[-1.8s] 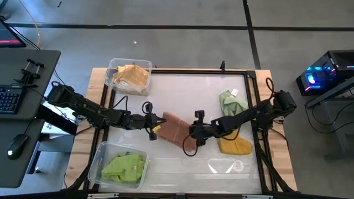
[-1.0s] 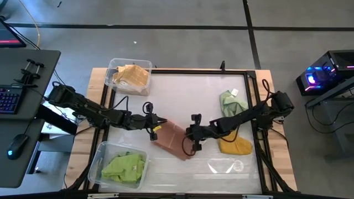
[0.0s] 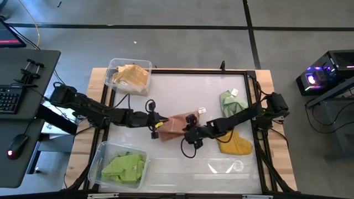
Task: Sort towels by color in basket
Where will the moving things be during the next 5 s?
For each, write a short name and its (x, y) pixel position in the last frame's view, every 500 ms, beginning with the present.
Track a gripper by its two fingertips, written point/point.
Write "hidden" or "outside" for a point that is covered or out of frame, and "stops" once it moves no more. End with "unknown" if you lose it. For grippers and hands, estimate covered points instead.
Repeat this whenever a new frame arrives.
pink towel: (178, 126) (179, 126) (179, 126) (175, 114) (154, 85) (138, 70) (134, 72) (129, 75) stops
robot's left gripper: (169, 119)/(169, 120) (172, 118)/(172, 121) (169, 121)/(169, 128) (168, 121)/(168, 122) (143, 77)/(144, 77) (123, 64)/(123, 65) (112, 57)/(116, 63) (129, 59)/(132, 62) (136, 76)/(136, 77) (127, 75)/(127, 75) (125, 80)/(125, 80)

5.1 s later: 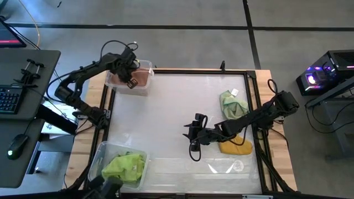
yellow towel: (235, 143) (235, 143) (234, 143) (229, 142) (218, 139) (209, 136) (200, 128) (184, 121) (181, 122) (176, 118) (160, 100)
robot's left gripper: (127, 80)/(127, 80) (129, 72)/(129, 72) (149, 91)/(149, 91) (157, 106)/(157, 106) (163, 113)/(163, 113) (171, 121)/(171, 121) (178, 128)/(177, 132) (187, 121)/(187, 130) (185, 118)/(186, 125) (182, 122)/(182, 123) (142, 72)/(142, 73)
robot's right gripper: (184, 134)/(184, 127) (189, 135)/(190, 128) (223, 148)/(227, 143) (224, 150)/(228, 146) (216, 144)/(217, 143) (206, 144)/(207, 143) (197, 133)/(198, 132) (187, 123)/(187, 122) (185, 124)/(185, 123) (188, 125)/(189, 121) (194, 121)/(196, 117)

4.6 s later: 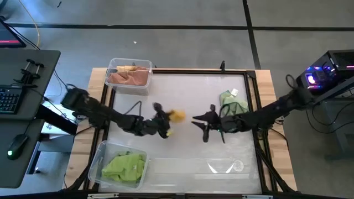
yellow towel: (175, 117) (156, 96) (137, 76) (131, 72) (129, 73) (127, 73) (126, 71) stops
pale green towel: (234, 107) (234, 107) (234, 107) (234, 107) (234, 107) (234, 107) (234, 107) (234, 107) (231, 107) (221, 108) (207, 112)
robot's left gripper: (177, 115)/(177, 116) (136, 65)/(136, 65) (129, 67)/(131, 68) (118, 64)/(124, 67) (125, 70)/(128, 72) (124, 69)/(127, 72) (124, 63)/(130, 69) (155, 86)/(157, 95) (171, 106)/(170, 116) (180, 117)/(179, 126) (186, 125)/(184, 134)
robot's right gripper: (191, 122)/(192, 119) (194, 121)/(196, 118) (194, 122)/(195, 118) (195, 122)/(196, 119) (195, 122)/(196, 119) (195, 122)/(196, 119) (195, 121)/(197, 118) (212, 115)/(215, 110) (231, 106)/(237, 103) (220, 114)/(222, 112) (207, 114)/(207, 114)

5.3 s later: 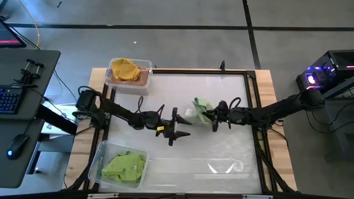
pale green towel: (202, 112) (199, 121) (195, 128) (172, 138) (145, 148) (123, 159) (123, 167) (122, 167) (116, 166) (123, 171) (121, 168)
robot's left gripper: (192, 125)/(190, 134) (200, 116)/(200, 125) (197, 122)/(197, 127) (176, 124)/(176, 125) (135, 153)/(135, 154) (118, 155)/(118, 156) (126, 167)/(126, 169) (110, 169)/(113, 176) (101, 169)/(105, 175) (103, 173)/(105, 179) (119, 178)/(119, 185)
robot's right gripper: (202, 113)/(202, 113) (197, 122)/(197, 122) (193, 126)/(193, 123) (198, 123)/(198, 119) (195, 127)/(195, 122) stops

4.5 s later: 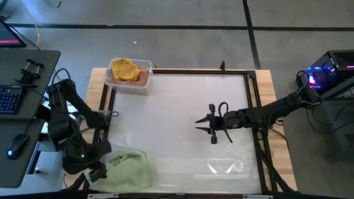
pale green towel: (123, 171) (121, 168) (120, 165) (118, 163) (119, 165) (119, 168) stops
robot's left gripper: (103, 173)/(105, 179) (119, 178)/(119, 185) (121, 174)/(121, 175) (126, 161)/(126, 161) (131, 163)/(131, 163) (157, 151)/(157, 151) (149, 143)/(149, 143) (130, 143)/(130, 143) (132, 130)/(132, 130) (154, 113)/(154, 113) (140, 98)/(140, 98)
robot's right gripper: (196, 128)/(195, 123) (196, 128)/(195, 123) (196, 128)/(195, 123) (196, 128)/(195, 123) (196, 128)/(195, 123) (196, 128)/(196, 123) (196, 128)/(196, 124) (196, 128)/(196, 124) (197, 121)/(197, 117) (208, 115)/(208, 114) (226, 116)/(226, 116)

